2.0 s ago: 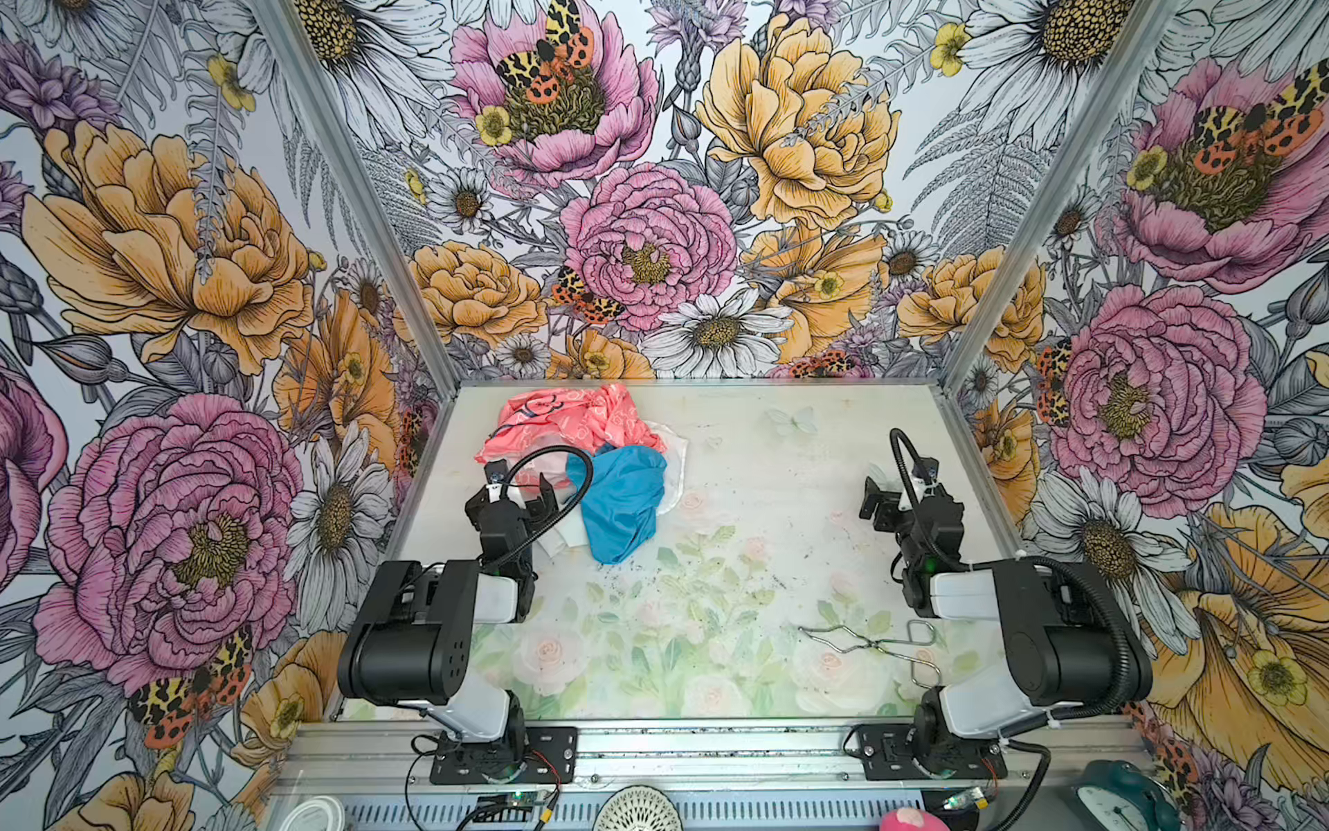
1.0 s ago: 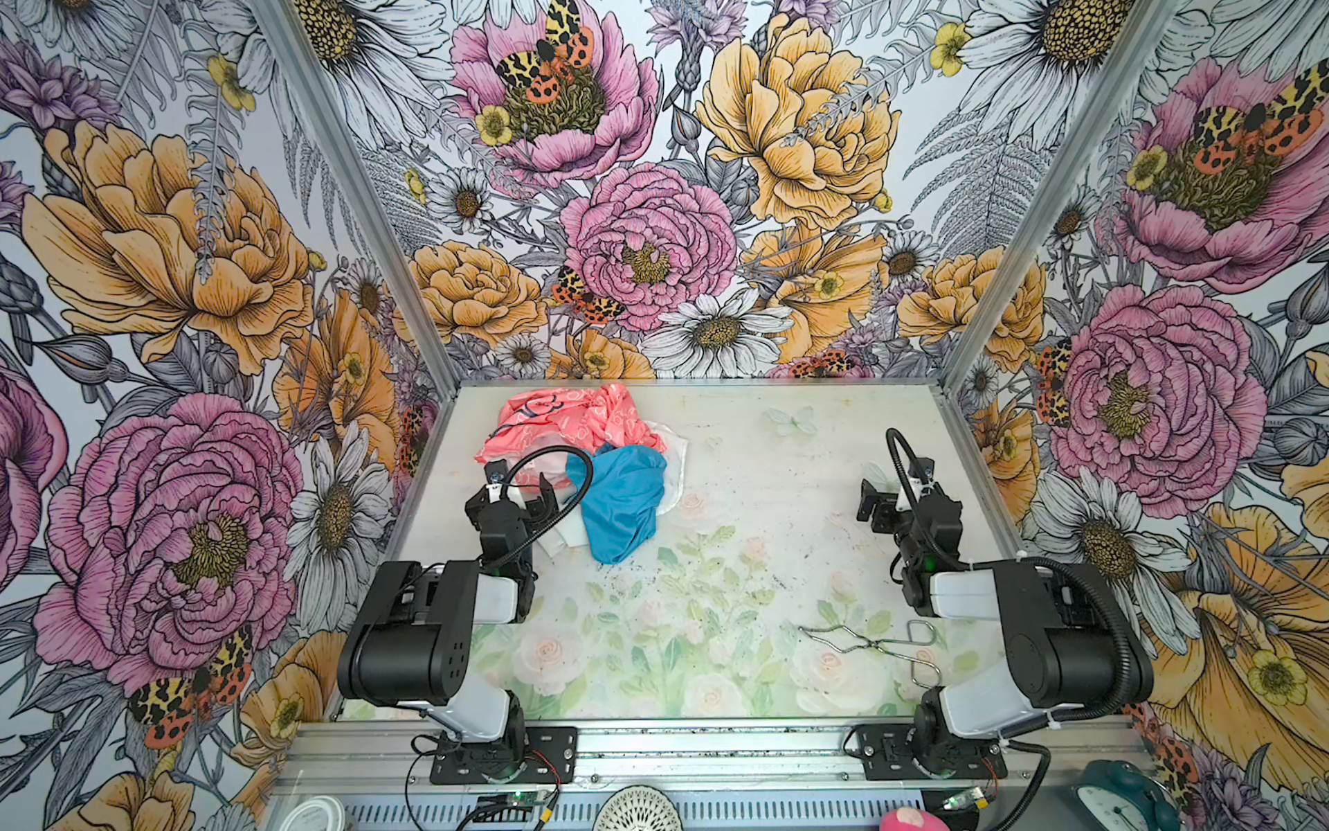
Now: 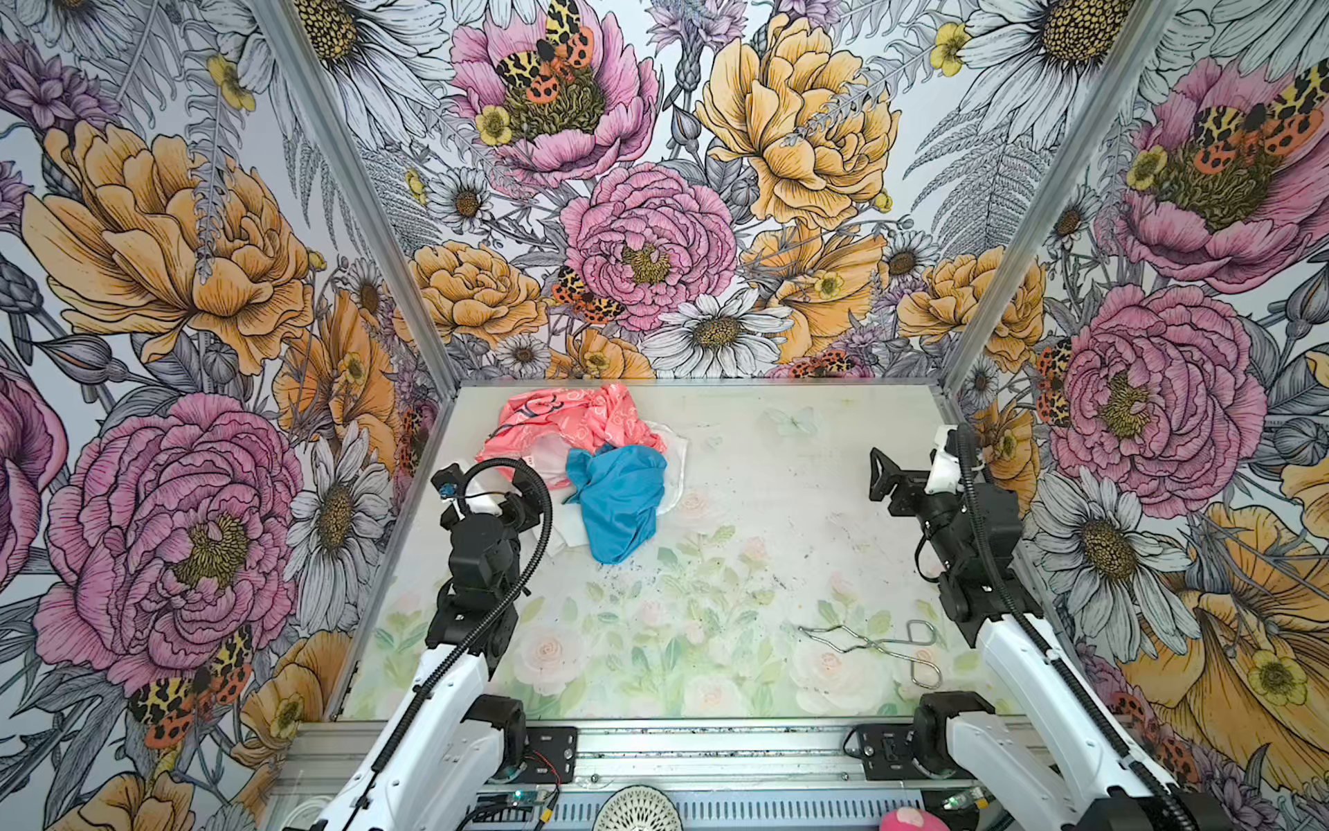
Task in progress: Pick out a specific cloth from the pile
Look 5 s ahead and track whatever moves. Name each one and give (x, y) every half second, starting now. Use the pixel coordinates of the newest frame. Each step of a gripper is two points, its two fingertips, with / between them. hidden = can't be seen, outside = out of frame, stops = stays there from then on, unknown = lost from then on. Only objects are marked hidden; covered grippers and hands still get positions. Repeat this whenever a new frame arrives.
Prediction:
white cloth: (602, 490) (602, 490) (602, 490) (602, 490) (601, 490) (598, 488) (589, 486) (575, 478) (546, 463) (548, 440) (538, 428)
blue cloth: (619, 499) (619, 499) (619, 499) (619, 499) (619, 499) (619, 498) (624, 497) (635, 494) (650, 486) (685, 476) (694, 474)
coral pink cloth: (567, 430) (567, 430) (567, 430) (567, 430) (567, 430) (567, 428) (565, 424) (569, 420) (602, 407) (623, 405) (617, 415)
robot's left gripper: (471, 486)/(522, 463) (506, 533)/(536, 503) (526, 540)/(549, 511) (534, 531)/(547, 513) (540, 514)/(541, 512) (532, 489)/(533, 488) (520, 460)/(521, 459) (507, 415)/(508, 414) (495, 359)/(496, 358) (483, 324)/(485, 323) (466, 277)/(468, 277)
robot's right gripper: (873, 450)/(929, 452) (858, 453)/(910, 453) (858, 454)/(909, 453) (857, 456)/(909, 455) (857, 458)/(909, 457) (858, 457)/(910, 456) (859, 457)/(911, 456) (858, 457)/(910, 456) (854, 456)/(905, 452) (835, 461)/(883, 453) (820, 461)/(866, 451)

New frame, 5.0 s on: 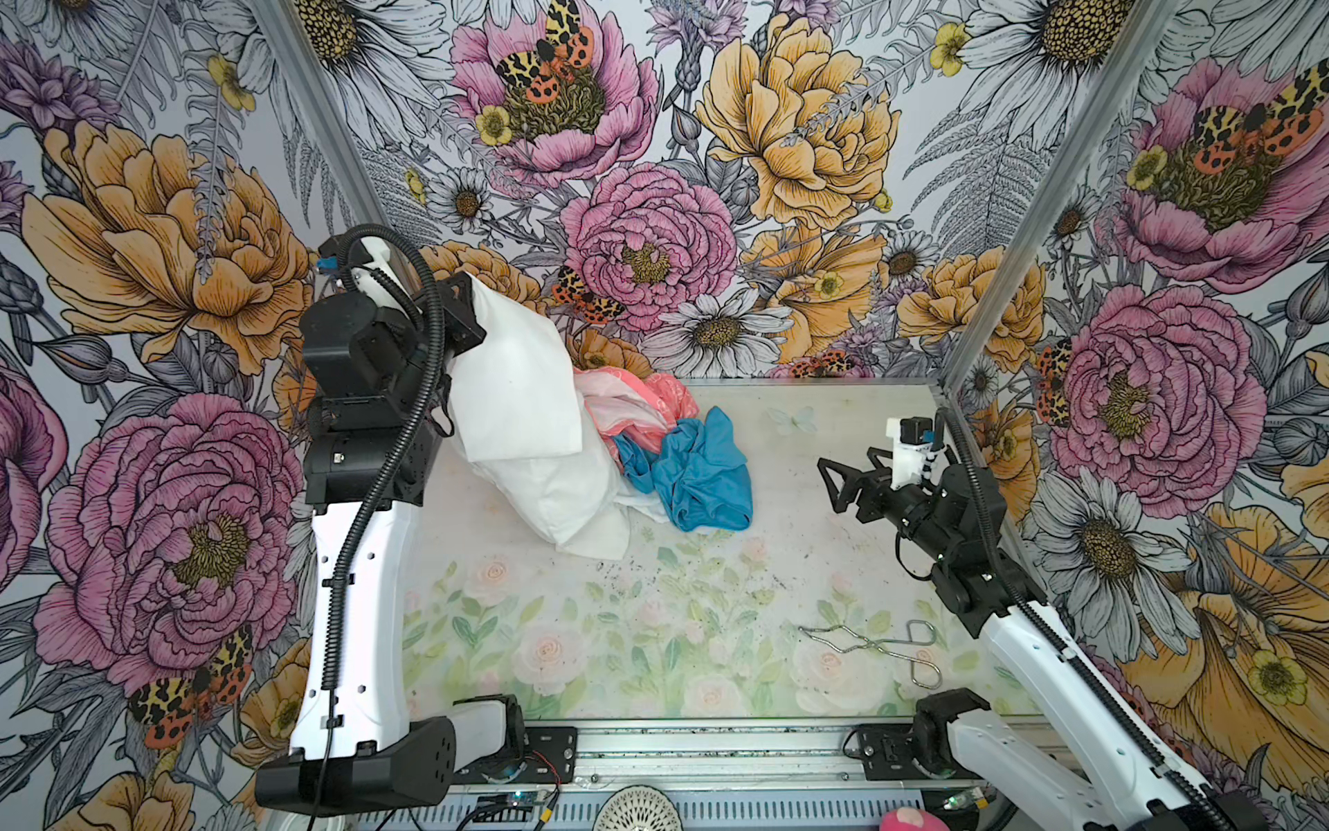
white cloth: (538, 428) (578, 416) (630, 435) (662, 490) (700, 507) (691, 521) (691, 521) (691, 521) (691, 520) (690, 518) (706, 486)
coral pink cloth: (617, 415) (596, 424) (588, 430) stops
robot's left gripper: (466, 277)/(468, 277) (545, 238)/(547, 237) (663, 282)/(665, 282) (747, 338)/(748, 338) (820, 392)/(822, 392) (803, 406)/(854, 417) (690, 413)/(746, 430) (640, 464)/(692, 475) (650, 493)/(685, 501) (669, 474)/(671, 475) (712, 397)/(714, 398)
robot's right gripper: (820, 461)/(866, 451) (773, 465)/(816, 446) (713, 447)/(754, 420) (715, 451)/(760, 431) (848, 473)/(906, 477) (875, 477)/(937, 488) (838, 474)/(898, 474) (791, 486)/(842, 469) (787, 489)/(836, 470) (788, 488)/(838, 469) (804, 481)/(857, 464)

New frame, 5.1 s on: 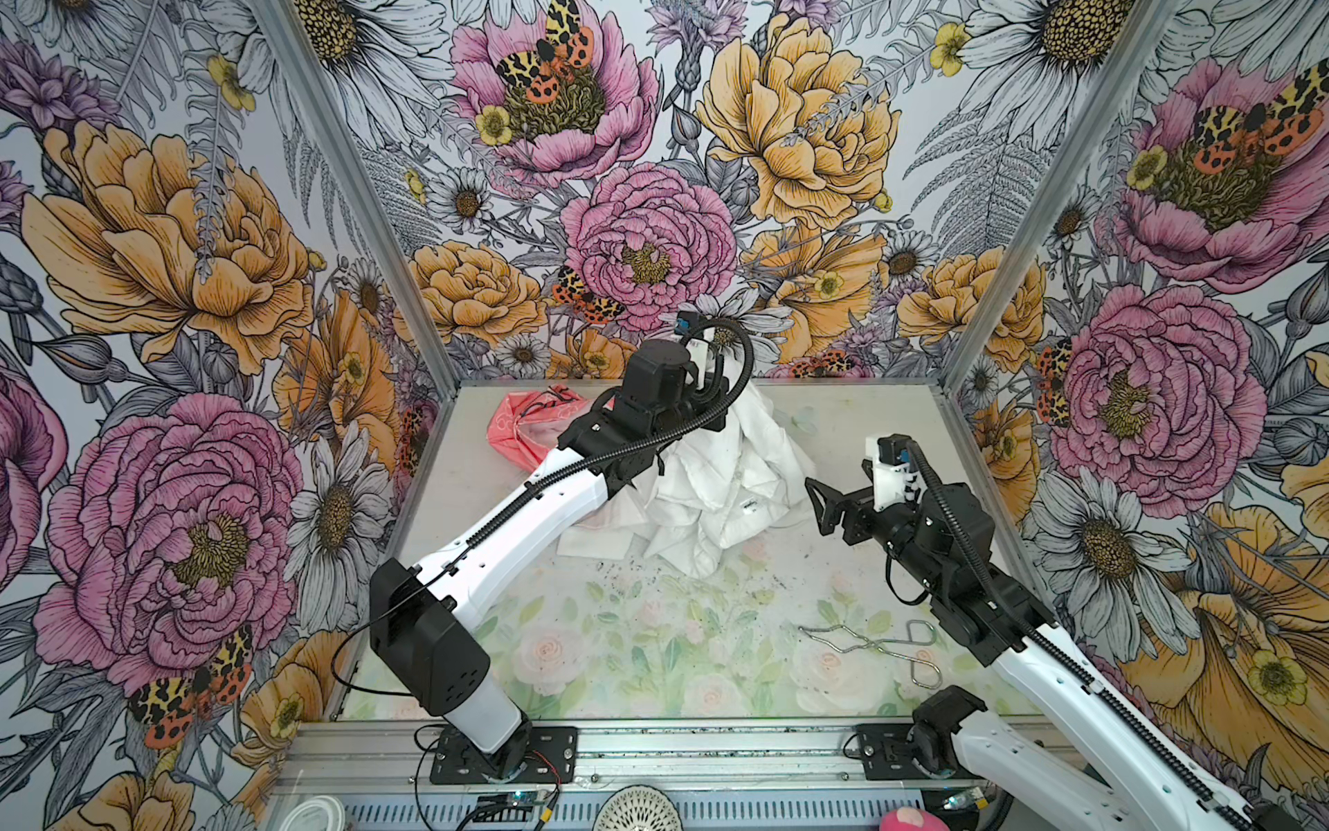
white cloth: (710, 478) (777, 440) (825, 451) (830, 476) (822, 482) (822, 482) (822, 482) (822, 482) (834, 479) (847, 473) (855, 474)
robot's left gripper: (724, 380)/(726, 380) (815, 311)/(817, 312) (869, 336)/(877, 336) (820, 404)/(869, 412) (753, 417)/(803, 431) (662, 480)/(703, 481) (645, 519)/(677, 514) (667, 531)/(672, 530) (703, 478)/(704, 477) (786, 394)/(788, 394) (871, 376)/(873, 376)
robot's right gripper: (808, 481)/(862, 464) (834, 476)/(893, 467) (888, 471)/(954, 478) (904, 476)/(971, 490) (880, 478)/(946, 487) (825, 485)/(881, 474) (808, 491)/(860, 474) (808, 491)/(860, 474) (816, 486)/(870, 471) (851, 473)/(913, 468) (898, 465)/(966, 473)

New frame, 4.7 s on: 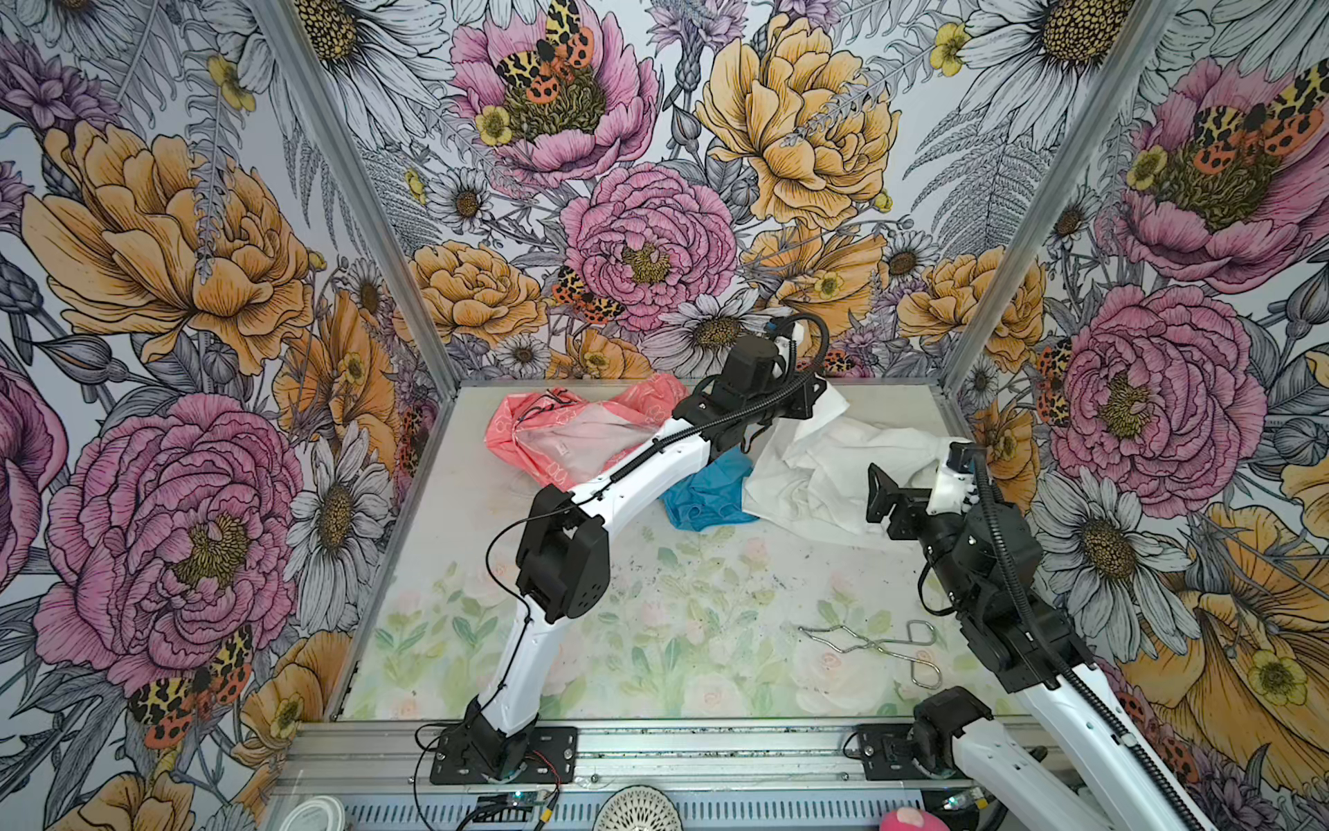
white cloth: (853, 472) (855, 475) (857, 479) (858, 480) (858, 480) (857, 480) (864, 476) (877, 470) stops
robot's left gripper: (825, 385)/(827, 385) (888, 407)/(894, 407) (852, 446)/(894, 451) (788, 427)/(836, 436) (676, 440)/(727, 450) (619, 467)/(673, 485) (610, 469)/(665, 489) (606, 467)/(661, 486) (576, 464)/(636, 473) (505, 487)/(566, 475) (476, 508)/(533, 489)
robot's right gripper: (873, 466)/(938, 468) (915, 465)/(985, 477) (916, 464)/(985, 478) (873, 462)/(937, 467) (805, 474)/(856, 467) (797, 469)/(844, 460) (831, 472)/(875, 464) (851, 466)/(896, 459) (838, 439)/(888, 434) (850, 406)/(909, 404) (863, 494)/(919, 497)

